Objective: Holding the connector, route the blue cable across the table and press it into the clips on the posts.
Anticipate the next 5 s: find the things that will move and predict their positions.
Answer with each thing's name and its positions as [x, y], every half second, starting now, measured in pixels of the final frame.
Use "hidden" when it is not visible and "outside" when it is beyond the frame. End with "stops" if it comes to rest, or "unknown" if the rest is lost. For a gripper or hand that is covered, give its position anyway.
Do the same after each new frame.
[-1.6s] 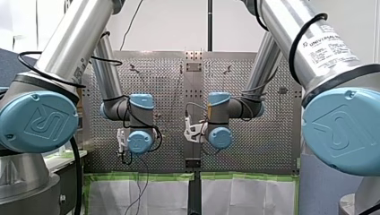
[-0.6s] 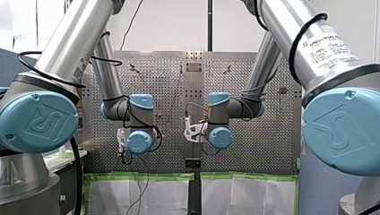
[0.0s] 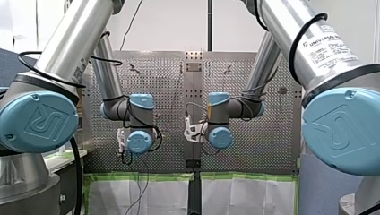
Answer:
robot's right gripper: [203, 128] [203, 128] [203, 128] [203, 128] [203, 128] [203, 128] [203, 128] [203, 128] [203, 128] [205, 148] [204, 151]

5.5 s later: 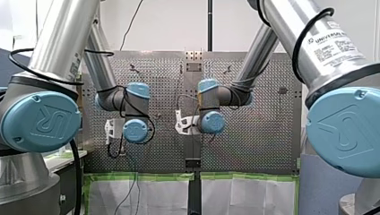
blue cable with connector: [131, 177] [131, 169] [125, 163] [120, 157] [118, 152] [119, 149] [124, 147] [124, 148] [118, 148] stops
robot's left gripper: [142, 126] [139, 107] [129, 92] [123, 76] [116, 78] [120, 72] [125, 70] [127, 70] [120, 70] stops
robot's right gripper: [193, 128] [184, 107] [179, 81] [175, 80] [171, 72] [167, 61] [165, 57] [157, 65] [156, 66] [157, 63] [157, 69]

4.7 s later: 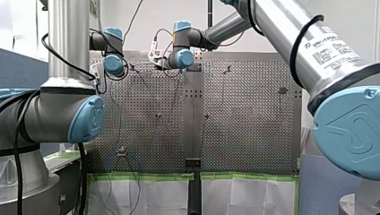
blue cable with connector: [119, 149] [117, 150] [117, 151] [117, 151] [115, 150] [121, 148] [126, 146] [123, 146] [126, 147] [127, 150] [125, 151]
robot's left gripper: [120, 70] [121, 67] [120, 72] [120, 73] [115, 74] [119, 75] [128, 61] [136, 60] [142, 63] [145, 67] [143, 67]
robot's right gripper: [157, 66] [158, 65] [161, 65] [164, 66] [164, 69] [164, 69] [165, 70] [165, 70] stops

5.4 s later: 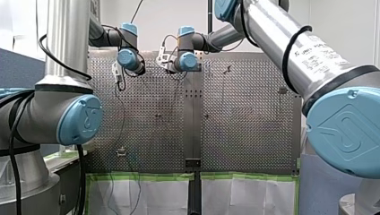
blue cable with connector: [122, 151] [120, 151] [118, 152] [120, 153] [121, 153] [120, 153] [120, 152] [119, 151] [115, 148] stops
robot's left gripper: [143, 69] [141, 78] [141, 91] [141, 103] [143, 113] [146, 118] [146, 118] [144, 117] [145, 115] [144, 113] [147, 115]
robot's right gripper: [168, 69] [167, 79] [169, 88] [170, 102] [172, 114] [176, 116] [178, 116] [180, 114] [185, 114] stops

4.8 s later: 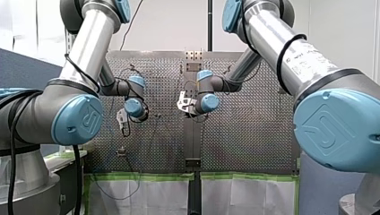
robot's left gripper: [145, 115] [147, 113] [143, 113] [153, 106] [159, 107] [164, 113] [169, 116] [172, 121] [173, 115] stops

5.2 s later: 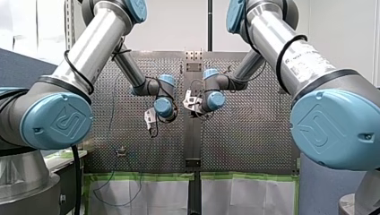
blue cable with connector: [123, 148] [125, 141] [125, 133] [126, 124] [128, 117] [128, 116] [128, 116] [129, 112] [133, 107] [137, 105] [137, 105]
robot's left gripper: [172, 115] [173, 105] [173, 91] [173, 77] [172, 64] [169, 71] [170, 68] [172, 73] [169, 75] stops
robot's right gripper: [193, 113] [198, 100] [199, 87] [204, 75] [204, 56] [203, 65] [204, 67] [208, 69] [209, 66] [210, 66] [213, 63]

